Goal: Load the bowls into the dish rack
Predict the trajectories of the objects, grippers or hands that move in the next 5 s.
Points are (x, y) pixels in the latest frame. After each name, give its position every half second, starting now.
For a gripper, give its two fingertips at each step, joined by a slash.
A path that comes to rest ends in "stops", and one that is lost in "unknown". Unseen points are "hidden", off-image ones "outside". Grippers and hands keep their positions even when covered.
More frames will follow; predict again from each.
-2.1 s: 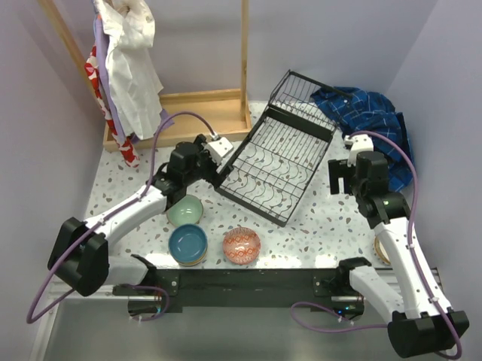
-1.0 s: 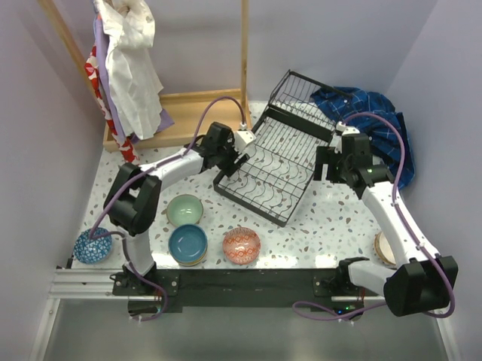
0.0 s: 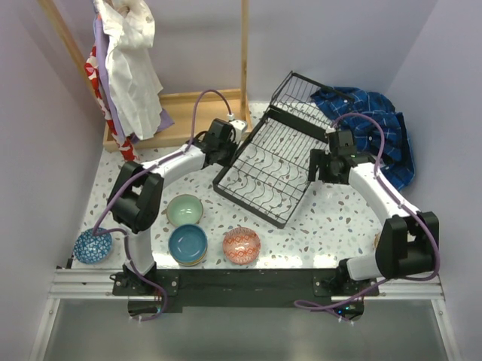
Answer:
black wire dish rack: (280, 150) (284, 150) (285, 150) (287, 147) (294, 143) stops
robot's left gripper: (232, 161)/(232, 161) (237, 165)/(237, 165) (239, 170)/(240, 170) (239, 171)/(250, 177) (237, 167)/(248, 177) (236, 164)/(246, 177) (234, 168)/(244, 183) (230, 193)/(234, 211) (234, 226)/(235, 243) (243, 248)/(247, 264) (246, 250)/(251, 267)
robot's right gripper: (311, 179)/(333, 181) (308, 180)/(326, 182) (317, 179)/(322, 179) (323, 168)/(323, 168) (331, 159)/(332, 159) (333, 156)/(334, 156) (329, 147)/(342, 147) (340, 148)/(362, 147) (348, 164)/(373, 161) (354, 165)/(382, 163) (358, 174)/(387, 173)

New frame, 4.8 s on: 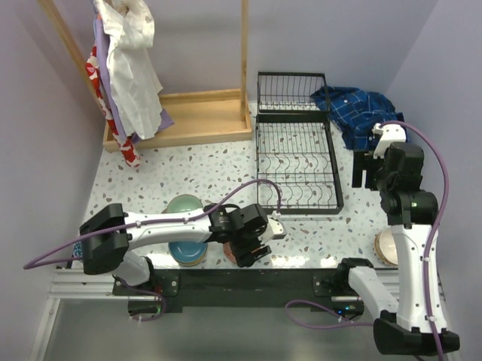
red and blue patterned bowl: (242, 245) (242, 245) hidden hidden (331, 154) (334, 142) (330, 150) (328, 153) (325, 153) (325, 156) (323, 156)
robot's left gripper: (245, 248)/(251, 265) (245, 253)/(248, 263) (247, 256)/(247, 256) (317, 206)/(317, 206) (333, 167)/(333, 167) (337, 148)/(337, 148) (334, 152)/(334, 152) (332, 153)/(332, 153) (329, 150)/(329, 150) (326, 154)/(326, 154) (318, 159)/(323, 157)
robot's right gripper: (358, 172)/(387, 171) (358, 175)/(387, 174) (358, 176)/(387, 175) (365, 170)/(398, 171) (353, 148)/(384, 155) (355, 146)/(385, 152) stops

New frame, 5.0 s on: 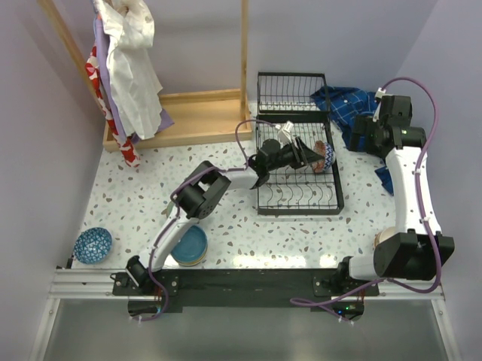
beige bowl: (396, 245) (396, 245) (396, 245) (396, 245) (396, 245) (396, 245) hidden (386, 239) (368, 228) (347, 227) (329, 227)
white bowl with dark stripes: (393, 248) (393, 248) (393, 248) (393, 248) (393, 248) (393, 248) hidden (385, 241) (367, 230) (346, 229) (328, 229)
robot's left gripper: (318, 159)/(323, 157) (304, 153)/(313, 153) (272, 145)/(282, 153) (257, 138)/(267, 148) (255, 133)/(266, 144) (253, 132)/(264, 143) (252, 131)/(264, 142) (252, 130)/(263, 141) (247, 128)/(258, 139) (238, 127)/(250, 138) (233, 128)/(245, 140)
robot's right gripper: (356, 147)/(385, 151) (357, 159)/(388, 160) (373, 215)/(403, 209) (369, 242)/(396, 233) (366, 251)/(388, 244) (368, 251)/(384, 246) (376, 250)/(378, 249) (369, 247)/(370, 246) (356, 239)/(357, 237) (345, 241)/(345, 240) (330, 247)/(323, 235)

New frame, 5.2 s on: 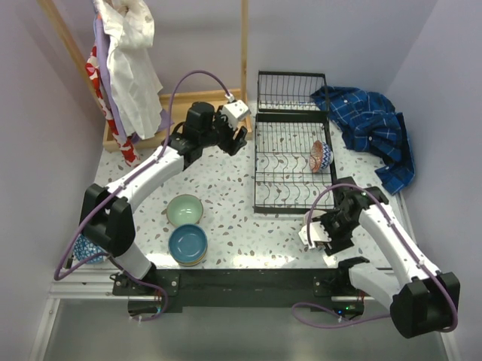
beige bowl: (322, 226) (321, 227) (321, 227) (321, 227) (321, 227) (321, 227) (322, 226) (331, 192) (311, 147) (300, 131) (308, 143)
robot's left gripper: (234, 130)/(246, 142) (266, 149)/(266, 169) (289, 187)/(281, 205) (312, 217)/(302, 231) (317, 227)/(309, 238) (317, 238)/(315, 240) (316, 240)/(315, 241) (330, 217)/(329, 218) (295, 120)/(295, 121) (301, 120)/(302, 119) (312, 139)/(313, 138)
robot's right gripper: (332, 248)/(322, 231) (332, 216)/(331, 195) (330, 181)/(349, 174) (364, 147)/(386, 155) (365, 151)/(388, 159) (364, 157)/(387, 165) (362, 157)/(385, 165) (369, 144)/(392, 152) (373, 149)/(396, 156) (376, 158)/(401, 164) (374, 165)/(398, 170)

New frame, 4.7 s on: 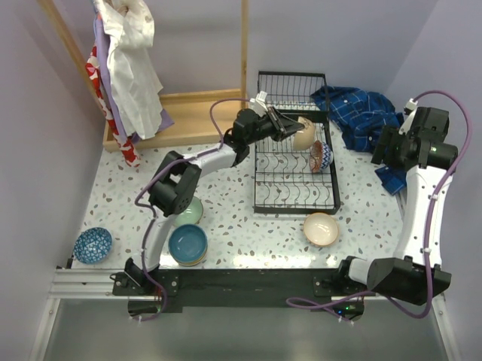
beige bowl: (304, 134) (312, 151) (311, 155) (307, 156) stops
white bowl with dark stripes: (321, 229) (321, 229) (321, 229) (321, 229) (321, 229) (321, 229) (321, 229) (321, 229) (321, 229) (322, 226) (319, 216)
robot's left gripper: (304, 127)/(305, 126) (312, 140)/(313, 139) (312, 145)/(313, 144) (304, 147)/(305, 146) (298, 155)/(303, 146) (268, 152)/(279, 149) (310, 186)/(307, 204) (320, 228)/(311, 241) (317, 238)/(310, 248) (314, 246)/(314, 246) (309, 245)/(309, 245)
robot's right gripper: (376, 160)/(401, 165) (374, 166)/(398, 172) (372, 168)/(396, 172) (370, 172)/(393, 176) (370, 171)/(394, 176) (371, 172)/(396, 175) (372, 163)/(398, 167) (380, 162)/(409, 169) (379, 163)/(407, 170) (378, 164)/(406, 171) (378, 160)/(405, 167)

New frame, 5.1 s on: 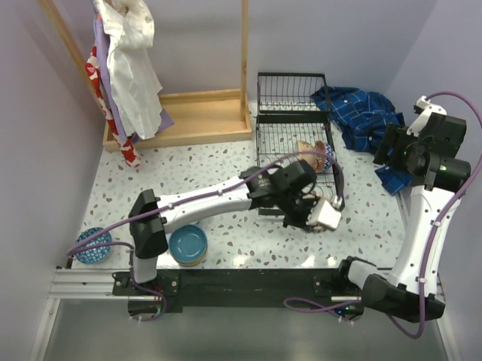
white bowl with dark stripes: (319, 213) (296, 144) (294, 142) (295, 142) (293, 142) (289, 148) (286, 155) (290, 156) (286, 157) stops
robot's left gripper: (312, 229)/(312, 229) (292, 147)/(292, 147) (298, 139)/(298, 139) (296, 135)/(296, 135) (292, 132)/(292, 132) (283, 139)/(283, 139) (286, 143)/(286, 143) (291, 144)/(291, 144) (286, 148)/(286, 147) (278, 153)/(284, 144) (255, 155)/(266, 149)
robot's right gripper: (377, 154)/(404, 161) (370, 156)/(398, 158) (372, 158)/(399, 161) (370, 166)/(396, 168) (365, 168)/(390, 169) (364, 166)/(390, 165) (362, 165)/(387, 165) (360, 166)/(385, 165) stops

